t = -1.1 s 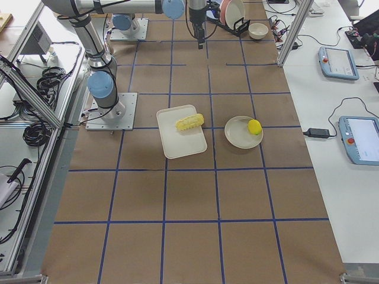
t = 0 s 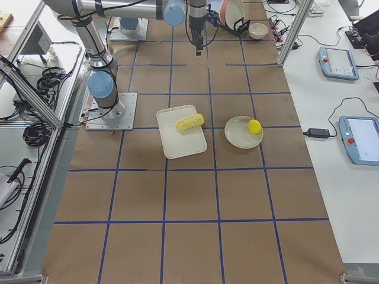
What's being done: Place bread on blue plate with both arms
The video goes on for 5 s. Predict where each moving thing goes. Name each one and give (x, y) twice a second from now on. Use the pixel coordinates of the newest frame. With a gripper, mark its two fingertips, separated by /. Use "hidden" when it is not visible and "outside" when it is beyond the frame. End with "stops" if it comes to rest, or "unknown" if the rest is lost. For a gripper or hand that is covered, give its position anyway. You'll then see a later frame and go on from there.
yellow bread loaf: (189, 122) (189, 122) (189, 122) (189, 122) (189, 121) (188, 114) (187, 105) (189, 89) (193, 79) (198, 70) (204, 64)
blue plate: (214, 8) (214, 8) (214, 8) (214, 8) (214, 8) (213, 5) (211, 3) (205, 3) (206, 14) (210, 32) (212, 47)
left gripper: (198, 55)/(198, 50) (198, 79)/(197, 74) (197, 103)/(196, 98) (198, 118)/(197, 111) (199, 128)/(197, 120) (196, 120)/(194, 113) (194, 112)/(192, 105) (195, 97)/(194, 90) (199, 86)/(198, 79) (204, 77)/(203, 70) (210, 70)/(209, 64)

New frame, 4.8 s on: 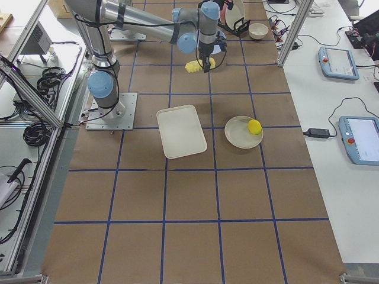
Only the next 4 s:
yellow bread loaf: (200, 65) (208, 62) (213, 60) (213, 61) stops
blue plate: (212, 42) (212, 53) (211, 61) stops
left gripper: (207, 72)/(205, 65) (213, 68)/(212, 62) (218, 66)/(217, 59) (217, 66)/(217, 60) (218, 66)/(218, 60) (219, 67)/(218, 60) (216, 68)/(216, 61) (204, 65)/(203, 60) (195, 60)/(195, 55)
right gripper: (211, 31)/(211, 33) (211, 42)/(211, 44) (211, 47)/(211, 50) (210, 40)/(210, 43) (208, 31)/(208, 35) (207, 25)/(207, 28) outside outside outside

